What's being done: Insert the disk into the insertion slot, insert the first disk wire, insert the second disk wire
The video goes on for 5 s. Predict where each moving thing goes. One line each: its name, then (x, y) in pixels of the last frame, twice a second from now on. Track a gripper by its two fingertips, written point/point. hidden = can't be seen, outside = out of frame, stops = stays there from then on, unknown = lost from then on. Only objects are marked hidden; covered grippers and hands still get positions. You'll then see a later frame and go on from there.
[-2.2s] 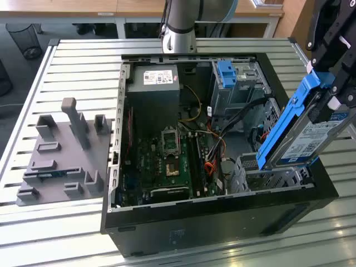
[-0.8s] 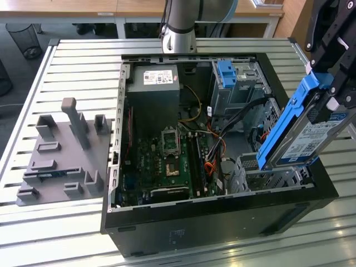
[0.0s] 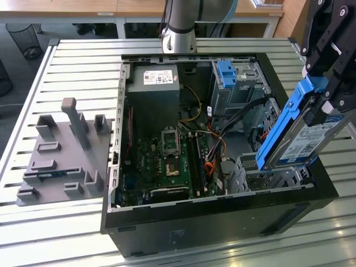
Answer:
hard disk in blue caddy: (309, 125) (306, 125) (303, 125) (300, 125) (298, 126) (296, 126) (295, 126) (293, 126) (292, 128) (290, 129) (289, 131)
gripper: (301, 97)/(312, 112) (296, 98)/(307, 113) (293, 99)/(304, 113) (290, 101)/(300, 115) (287, 101)/(297, 116) (285, 101)/(295, 116) (283, 102)/(293, 116) (281, 102)/(290, 115) (280, 103)/(289, 117) (279, 105)/(288, 119) (278, 106)/(287, 120)

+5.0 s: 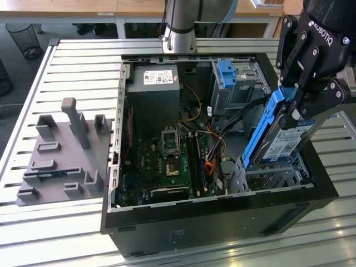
hard disk in blue caddy: (289, 131) (288, 133) (286, 135) (285, 136) (284, 139) (283, 141) (281, 143) (280, 145) (279, 147) (277, 148) (276, 150)
gripper: (278, 106)/(287, 120) (277, 108)/(286, 122) (276, 110)/(285, 123) (275, 111)/(284, 125) (274, 113)/(283, 127) (273, 116)/(282, 129) (272, 118)/(280, 131) (271, 120)/(279, 133) (270, 122)/(278, 135) (270, 123)/(278, 137) (269, 125)/(277, 138)

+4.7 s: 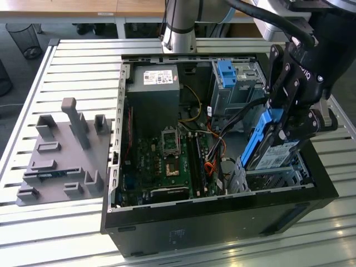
hard disk in blue caddy: (277, 149) (276, 151) (275, 152) (274, 154) (273, 155) (272, 157) (271, 158) (270, 160) (269, 161) (268, 163) (267, 164)
gripper: (269, 124)/(277, 137) (269, 126)/(277, 139) (268, 127)/(276, 140) (267, 129)/(275, 142) (267, 130)/(274, 143) (266, 131)/(274, 144) (265, 133)/(273, 146) (265, 134)/(272, 147) (264, 136)/(271, 149) (263, 137)/(271, 150) (263, 139)/(270, 151)

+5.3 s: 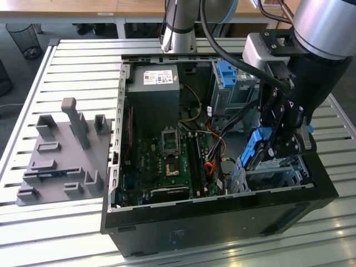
hard disk in blue caddy: (266, 165) (266, 166) (265, 167) (264, 168) (264, 169) (263, 171) (263, 171) (262, 172) (262, 173) (261, 174) (256, 182)
gripper: (262, 140)/(270, 152) (262, 141)/(269, 154) (261, 142)/(268, 155) (261, 144)/(268, 156) (260, 145)/(267, 157) (260, 146)/(267, 158) (260, 146)/(266, 159) (259, 147)/(266, 159) (259, 148)/(266, 160) stops

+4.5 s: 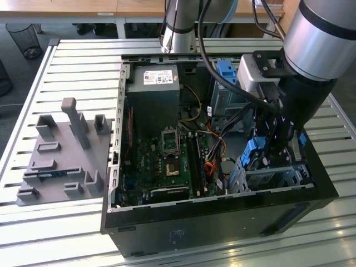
hard disk in blue caddy: (261, 174) (256, 182) (253, 187) stops
gripper: (259, 148)/(266, 160) (258, 146)/(267, 162) (258, 147)/(266, 162) (261, 154)/(263, 156) (262, 155)/(262, 155) (262, 155)/(262, 155) (263, 154)/(263, 155) (265, 154)/(265, 154) (268, 153)/(268, 154) (272, 152)/(272, 153) (275, 151)/(275, 152)

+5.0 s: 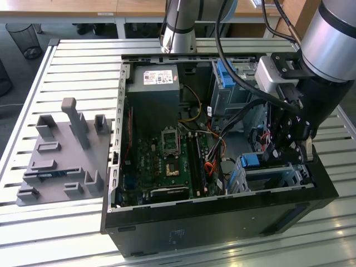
gripper: (275, 151)/(275, 152) (275, 151)/(276, 152) (276, 151)/(276, 151) (276, 150)/(276, 150) (277, 149)/(277, 149) (277, 148)/(277, 148) (277, 148)/(278, 148) (279, 147)/(279, 148) (281, 147)/(281, 147) stops

